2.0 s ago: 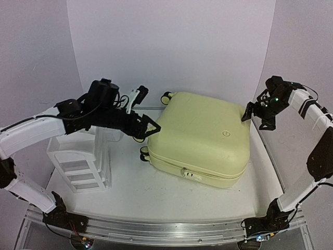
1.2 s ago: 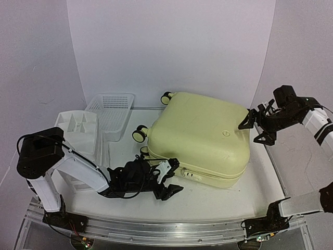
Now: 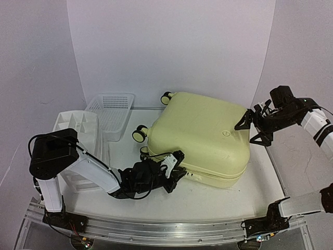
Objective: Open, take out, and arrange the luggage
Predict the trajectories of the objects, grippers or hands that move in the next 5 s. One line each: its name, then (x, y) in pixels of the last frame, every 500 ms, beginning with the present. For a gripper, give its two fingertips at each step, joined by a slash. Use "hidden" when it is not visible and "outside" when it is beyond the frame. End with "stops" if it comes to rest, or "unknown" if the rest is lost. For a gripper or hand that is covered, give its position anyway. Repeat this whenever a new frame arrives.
pale yellow hard-shell suitcase: (199, 139) (199, 139) (199, 139) (199, 139) (199, 139) (200, 139) (201, 139) (209, 138) (214, 138) stops
robot's left gripper: (183, 169)/(185, 171) (184, 169)/(184, 170) (183, 169)/(183, 170) (182, 169)/(182, 169) (170, 165)/(171, 166) (149, 155)/(149, 155) (149, 154)/(149, 154) (160, 159)/(160, 159) (171, 169)/(172, 169) stops
robot's right gripper: (236, 128)/(250, 141) (245, 131)/(262, 142) (257, 148)/(265, 154) (244, 156)/(249, 160) (245, 158)/(247, 159) (247, 158)/(249, 159) (251, 153)/(258, 157) (240, 113)/(256, 115) (183, 130)/(196, 118) (163, 143)/(171, 130) (159, 156)/(163, 141)

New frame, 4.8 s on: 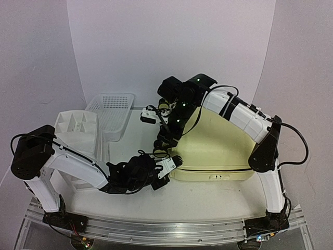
robot's left gripper: (171, 168)/(171, 168) (171, 168)/(171, 169) (169, 168)/(170, 169) (165, 167)/(165, 167) (160, 163)/(160, 163) (163, 162)/(163, 163) (162, 163)/(163, 163) (160, 163)/(160, 163) (157, 159)/(157, 160) (158, 154)/(158, 154) (163, 146)/(163, 146)
robot's right gripper: (161, 149)/(166, 136) (158, 156)/(160, 143) (157, 154)/(159, 145) (155, 152)/(156, 143) (172, 136)/(172, 135) (166, 138)/(175, 132) (158, 151)/(161, 135) (152, 151)/(153, 140) (153, 150)/(154, 141) (157, 152)/(157, 143) (164, 156)/(162, 147)

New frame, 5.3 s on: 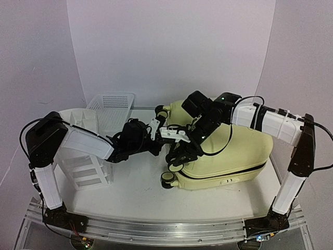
robot's left gripper: (166, 138)/(166, 138) (162, 129)/(162, 129) (161, 127)/(161, 127) (162, 123)/(162, 123) (165, 120)/(165, 120) (162, 122)/(162, 122) (163, 105)/(163, 105) (151, 115)/(158, 117) (153, 101)/(164, 104) (168, 110)/(177, 115) (172, 131)/(181, 136)
robot's right gripper: (175, 164)/(172, 155) (186, 171)/(182, 160) (186, 171)/(182, 161) (185, 168)/(182, 157) (186, 165)/(183, 155) (188, 168)/(184, 158) (188, 167)/(185, 157) (188, 168)/(186, 158) (193, 147)/(210, 140) (250, 131)/(269, 137) (256, 126)/(273, 136)

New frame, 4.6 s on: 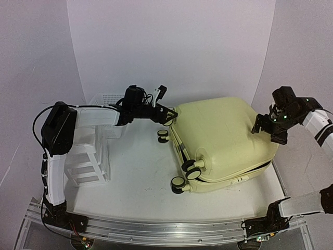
pale yellow hard-shell suitcase: (221, 144) (220, 140) (219, 139) (219, 139) (226, 143) (232, 146) stops
robot's left gripper: (168, 111)/(177, 116) (172, 134)/(182, 139) (163, 108)/(176, 116) (171, 125)/(178, 129) (181, 138)/(189, 143) (181, 155)/(188, 166) (154, 149)/(162, 159) (161, 159)/(167, 168) (180, 167)/(184, 181) (181, 162)/(186, 172) (184, 168)/(185, 169)
robot's right gripper: (253, 132)/(272, 140) (255, 120)/(273, 128) (243, 122)/(262, 125) (220, 135)/(238, 132) (207, 140)/(223, 134) (196, 151)/(206, 136) (207, 174)/(196, 150) (202, 174)/(187, 159) (195, 170)/(187, 163) (192, 167)/(188, 163) (192, 167)/(189, 163)

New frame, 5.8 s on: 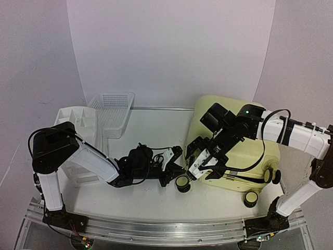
pale yellow hard-shell suitcase: (232, 146) (232, 146) (232, 146) (231, 145) (231, 143) (231, 143) (231, 143) (218, 140) (210, 137) (204, 135) (197, 135)
robot's left gripper: (184, 170)/(185, 171) (183, 167)/(183, 167) (182, 165)/(182, 165) (180, 146)/(180, 146) (159, 117)/(175, 125) (155, 110)/(169, 116) (178, 142)/(194, 156) (160, 131)/(178, 141) (136, 111)/(154, 120) (148, 133)/(164, 133) (159, 118)/(174, 115)
robot's right gripper: (205, 178)/(187, 159) (202, 174)/(188, 161) (202, 174)/(188, 162) (200, 174)/(187, 161) (189, 151)/(190, 126) (260, 114)/(276, 123) (264, 127)/(278, 140) (240, 136)/(259, 143) (211, 135)/(232, 134) (239, 96)/(251, 108) (240, 113)/(249, 126)

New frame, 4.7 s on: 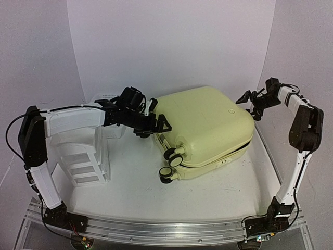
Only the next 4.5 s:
pale yellow hard-shell suitcase: (200, 133) (193, 137) (195, 142) (195, 142) (198, 142) (204, 144) (209, 149) stops
robot's left gripper: (154, 131)/(170, 129) (162, 109)/(177, 107) (167, 105)/(181, 110) (131, 120)/(148, 115) (139, 132)/(153, 115) (152, 121)/(165, 109) (163, 111)/(179, 106) (152, 127)/(163, 121) (163, 159)/(163, 159) (151, 155)/(158, 154)
robot's right gripper: (236, 103)/(245, 117) (234, 132)/(246, 144) (241, 148)/(258, 153) (227, 131)/(245, 133) (232, 103)/(248, 109) (230, 109)/(244, 117) (247, 129)/(264, 136) (234, 129)/(254, 128) (233, 132)/(253, 131) (205, 161)/(220, 138)

